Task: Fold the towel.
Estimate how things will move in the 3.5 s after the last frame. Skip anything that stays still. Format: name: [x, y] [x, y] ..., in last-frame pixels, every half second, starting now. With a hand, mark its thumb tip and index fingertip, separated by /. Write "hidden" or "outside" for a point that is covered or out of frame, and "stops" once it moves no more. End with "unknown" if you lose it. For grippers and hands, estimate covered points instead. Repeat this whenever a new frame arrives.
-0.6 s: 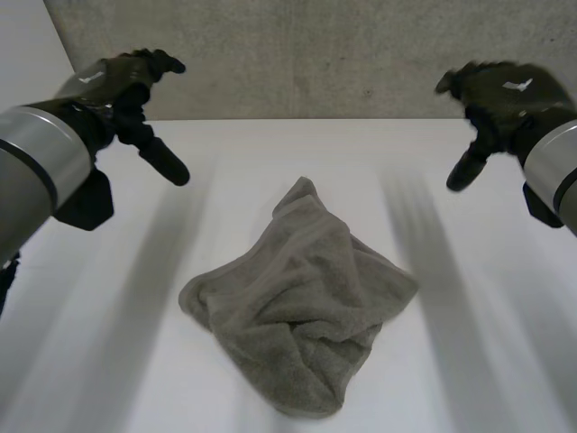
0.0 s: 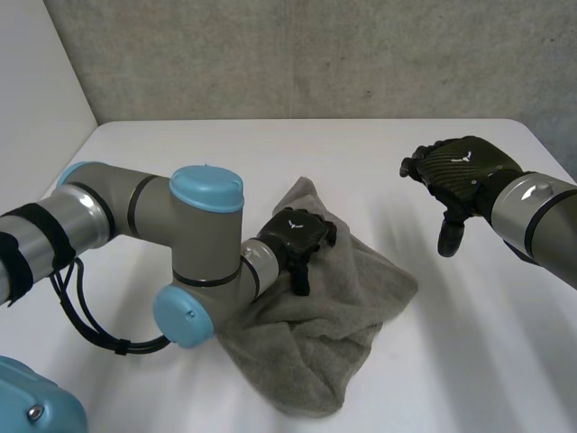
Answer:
gray towel: [300, 301] [281, 316] [261, 330] [260, 328] [286, 300] [312, 272] [299, 234] [298, 233]
left hand: [302, 292]/[331, 243] [245, 318]/[276, 252] [188, 343]/[221, 262] [159, 339]/[189, 256] [172, 291]/[192, 227] [185, 243]/[196, 198] [202, 201]/[209, 156] [186, 279]/[203, 214]
right hand: [445, 253]/[403, 174] [429, 289]/[379, 215] [413, 325]/[354, 255] [406, 320]/[350, 263] [411, 253]/[376, 221] [416, 186]/[402, 179] [405, 212]/[395, 193] [402, 249]/[389, 227]

